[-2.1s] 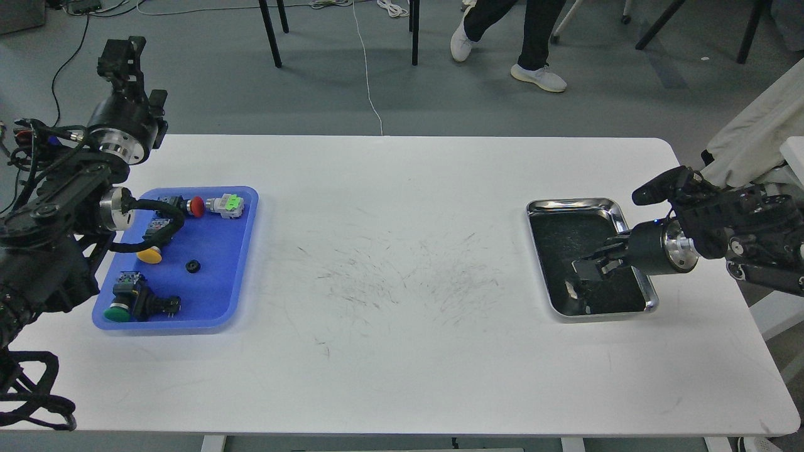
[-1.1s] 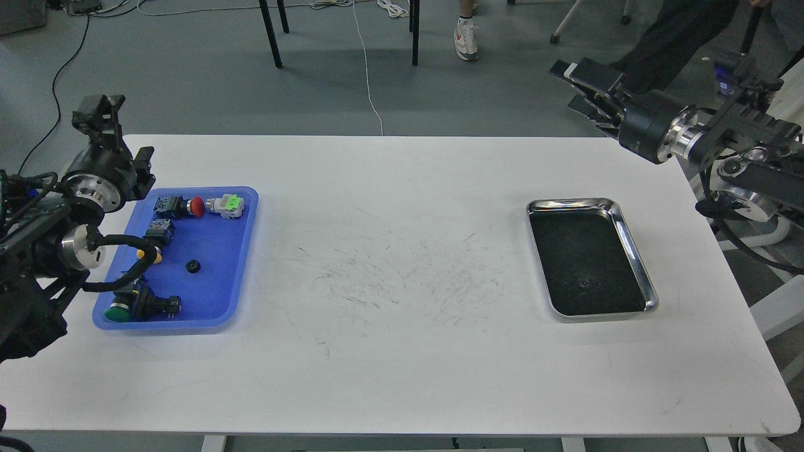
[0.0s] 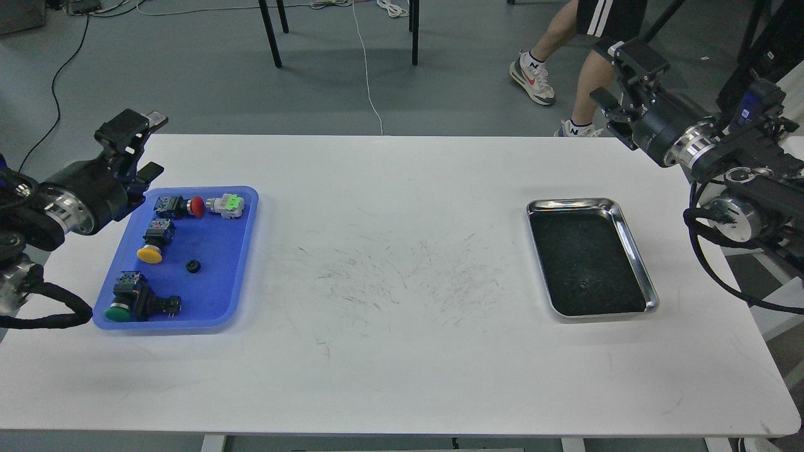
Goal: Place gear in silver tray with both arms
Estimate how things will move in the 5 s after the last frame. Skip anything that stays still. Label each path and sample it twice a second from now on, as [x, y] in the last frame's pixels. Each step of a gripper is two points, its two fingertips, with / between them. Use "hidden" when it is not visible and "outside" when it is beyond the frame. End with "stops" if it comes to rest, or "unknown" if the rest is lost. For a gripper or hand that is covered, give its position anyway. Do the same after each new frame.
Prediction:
robot's left gripper: [162, 116]/[160, 163] [120, 95]/[145, 148] [178, 149]/[171, 194] [176, 167]/[144, 197] [249, 185]/[215, 190] [246, 237]/[215, 219] [226, 243]/[193, 223] [215, 250]/[192, 235] [207, 264]/[183, 249] [206, 264]/[188, 254] [198, 266]/[183, 257]
robot's right gripper: [601, 45]/[597, 90] [604, 54]/[599, 98] [605, 55]/[599, 99] [601, 57]/[596, 101] [600, 57]/[595, 102] [600, 58]/[596, 102] [598, 61]/[594, 105] [598, 61]/[594, 104] [592, 62]/[588, 106] stops

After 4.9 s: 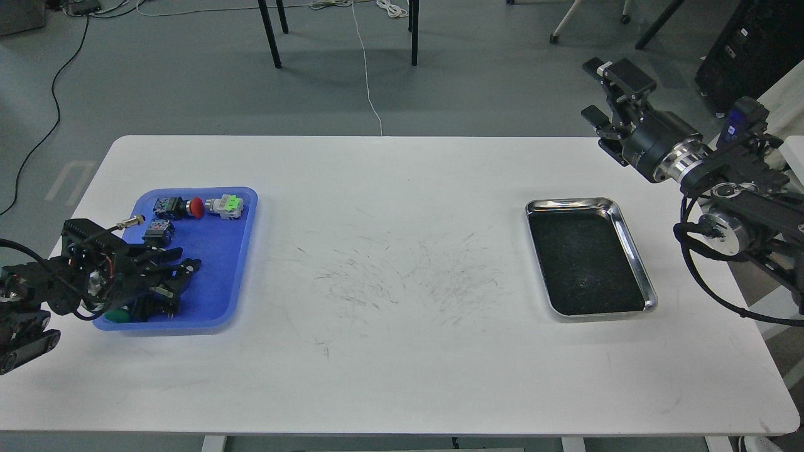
small black gear: [192, 266] [195, 264] [187, 259] [189, 204] [285, 222] [389, 246] [467, 261] [457, 258] [470, 271] stops
robot's left gripper: [198, 266]/[182, 256] [198, 264]/[189, 258] [189, 255]/[184, 252] [189, 205]/[184, 204] [295, 151]/[291, 149] [428, 242]/[425, 240] [472, 257]/[469, 254] [452, 259]/[449, 256] [475, 268]/[471, 265] [481, 270]/[474, 265] [482, 273]/[467, 263]
robot's right gripper: [591, 66]/[588, 109] [592, 70]/[589, 112] [591, 74]/[589, 116] [587, 77]/[585, 119] [579, 77]/[578, 119] [606, 34]/[594, 81] [639, 36]/[619, 85] [645, 47]/[626, 94] [639, 50]/[622, 97] stops

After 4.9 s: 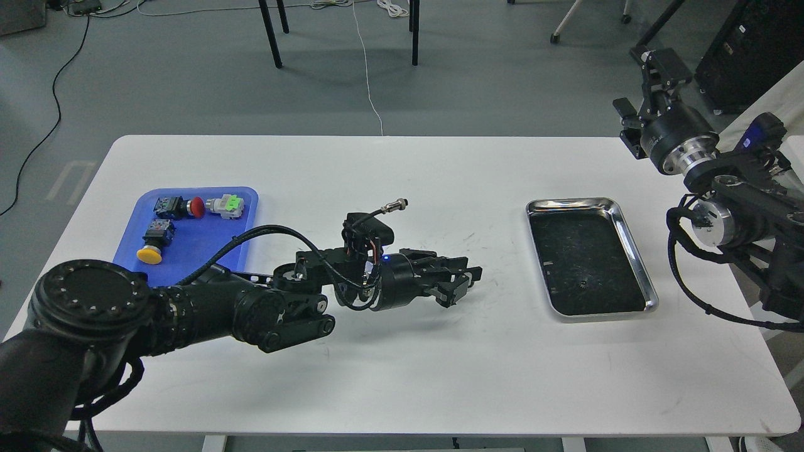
robot's left gripper: [482, 273]/[467, 263] [486, 237]/[466, 228] [402, 93]/[378, 111] outside/[188, 41] outside/[133, 38] outside/[129, 53] [107, 9]/[131, 63] outside/[123, 52] stops
robot's right gripper: [638, 52]/[621, 99] [635, 50]/[620, 97] [638, 33]/[621, 82] [626, 35]/[619, 86] [555, 97]/[586, 118] [489, 195]/[524, 180] [471, 260]/[492, 231] [465, 285]/[481, 255] [465, 286]/[478, 262] [469, 282]/[477, 268] [473, 273]/[474, 270]

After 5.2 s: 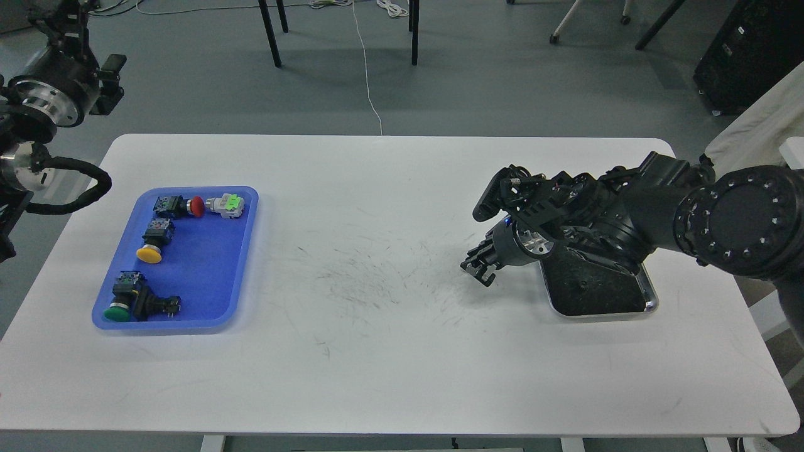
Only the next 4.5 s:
small black gear: [467, 265] [494, 261] [533, 272] [566, 281] stops
robot's left gripper: outside/[119, 54] [90, 1]/[119, 57] [90, 4]/[119, 59] [93, 9]/[121, 64] [93, 14]/[121, 69] [91, 20]/[118, 75] [99, 15]/[131, 71] [132, 34]/[166, 87] [157, 46]/[187, 97] [155, 45]/[187, 96]
robot's right gripper: [473, 265]/[473, 264] [529, 209]/[529, 209] [584, 243]/[585, 243] [577, 255]/[591, 243] [548, 242]/[578, 220] [517, 89]/[551, 95] outside/[602, 19] outside/[633, 28] [649, 30]/[613, 80] [650, 33]/[608, 83]

